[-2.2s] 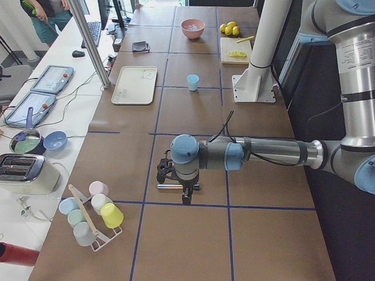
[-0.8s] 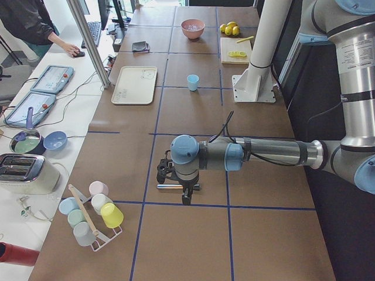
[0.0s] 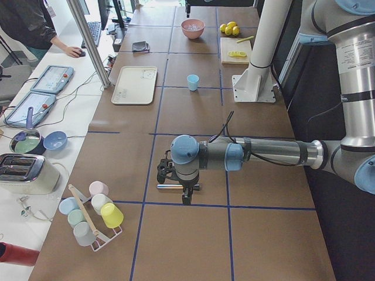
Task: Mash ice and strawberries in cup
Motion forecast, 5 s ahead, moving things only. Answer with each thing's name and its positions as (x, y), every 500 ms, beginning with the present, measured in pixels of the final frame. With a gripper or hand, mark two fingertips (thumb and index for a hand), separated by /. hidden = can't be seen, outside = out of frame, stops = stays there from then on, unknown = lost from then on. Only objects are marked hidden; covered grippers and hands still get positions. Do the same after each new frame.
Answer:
clear ice cube: (190, 28) (190, 28) (190, 27) (190, 27) (189, 27) (183, 23) (177, 33) (185, 54) (193, 73) (193, 77) hidden
hand on the left: (79, 51)/(83, 53) (79, 51)/(83, 53) (79, 51)/(83, 52) (79, 40)/(84, 41) (80, 30)/(85, 30) (89, 24)/(94, 26) (93, 23)/(97, 26) (86, 37)/(91, 39) (80, 51)/(84, 53) stops
robot's right gripper: (188, 18)/(186, 13) (189, 26)/(188, 21) (190, 29)/(189, 25) (190, 30)/(189, 26) (189, 29)/(189, 28) (183, 23)/(183, 22) (176, 33)/(176, 32) (185, 57)/(185, 55) (194, 75)/(195, 72) (193, 78)/(194, 75) (194, 80)/(194, 75)

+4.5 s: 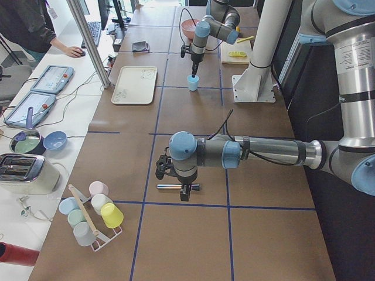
robot's right gripper: (194, 78)/(194, 75) (194, 80)/(194, 75) (188, 74)/(190, 66) (182, 44)/(182, 38) (188, 24)/(188, 18) (192, 20)/(194, 15) (191, 24)/(194, 20) (194, 27)/(196, 23) (196, 29)/(198, 25) stops

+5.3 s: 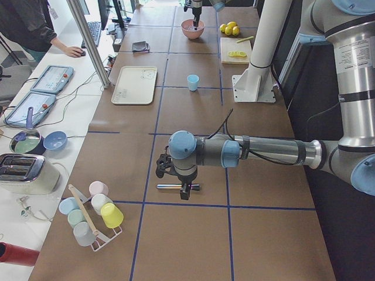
clear ice cube: (195, 28) (195, 27) (194, 33) (194, 45) (194, 57) (193, 68) (193, 75) hidden hidden hidden hidden
hand on the left: (80, 51)/(84, 53) (80, 51)/(84, 53) (80, 51)/(84, 53) (80, 51)/(84, 53) (80, 51)/(84, 53) (77, 48)/(80, 51) (74, 44)/(76, 49) outside outside outside outside
robot's right gripper: (196, 31)/(197, 28) (196, 29)/(196, 28) (192, 25)/(193, 24) (190, 36)/(190, 35) (193, 55)/(193, 54) (194, 71)/(195, 69) (193, 77)/(193, 75) (196, 80)/(196, 73) (189, 73)/(190, 65) (183, 52)/(183, 45) (186, 33)/(186, 26)

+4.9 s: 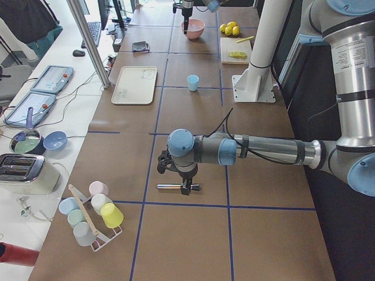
clear ice cube: (193, 28) (193, 28) (193, 28) (193, 28) (193, 27) (192, 26) (192, 25) (187, 26) (183, 31) (188, 47) (193, 63)
robot's right gripper: (185, 36)/(185, 29) (190, 28)/(191, 22) (193, 28)/(195, 22) (193, 29)/(194, 24) (194, 29)/(194, 24) (194, 28)/(194, 26) (193, 26)/(193, 24) (188, 22)/(188, 21) (182, 32)/(181, 31) (188, 51)/(187, 50) (196, 70)/(195, 68)

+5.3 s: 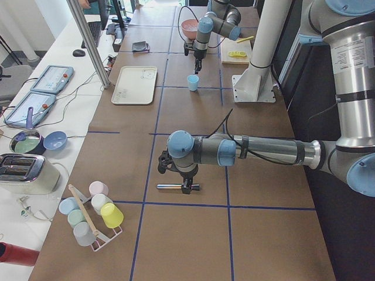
hand on the left: (90, 6)/(87, 9) (72, 8)/(71, 11) (67, 7)/(66, 10) (64, 6)/(63, 9) (60, 5)/(59, 8) (57, 7)/(57, 9) (55, 9)/(54, 12) (52, 11)/(52, 14) stops
robot's left gripper: (189, 189)/(194, 170) (190, 189)/(194, 170) (189, 189)/(194, 170) (188, 185)/(193, 166) (187, 183)/(192, 164) (185, 182)/(190, 163) (179, 177)/(186, 158) (172, 170)/(180, 152) (173, 159)/(180, 142) (184, 161)/(188, 145) (186, 164)/(190, 149)
robot's right gripper: (197, 74)/(196, 72) (195, 77)/(195, 75) (196, 79)/(195, 73) (187, 70)/(187, 62) (171, 40)/(171, 33) (171, 13)/(168, 7) (182, 2)/outside (190, 1)/outside stops

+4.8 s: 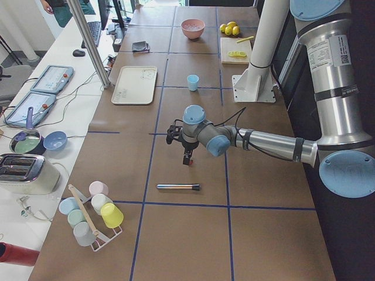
red strawberry: (190, 162) (190, 162) (190, 162) (190, 162) (190, 140) (191, 115) (191, 90) (192, 83) (193, 80) (194, 77) hidden
robot's left gripper: (186, 163)/(190, 148) (185, 164)/(189, 150) (187, 167)/(191, 153) (189, 167)/(191, 156) (188, 157)/(190, 152) (184, 126)/(186, 122) (189, 91)/(190, 87) (194, 75)/(194, 72) (195, 73)/(194, 70) (195, 74)/(195, 68) (194, 80)/(195, 71)

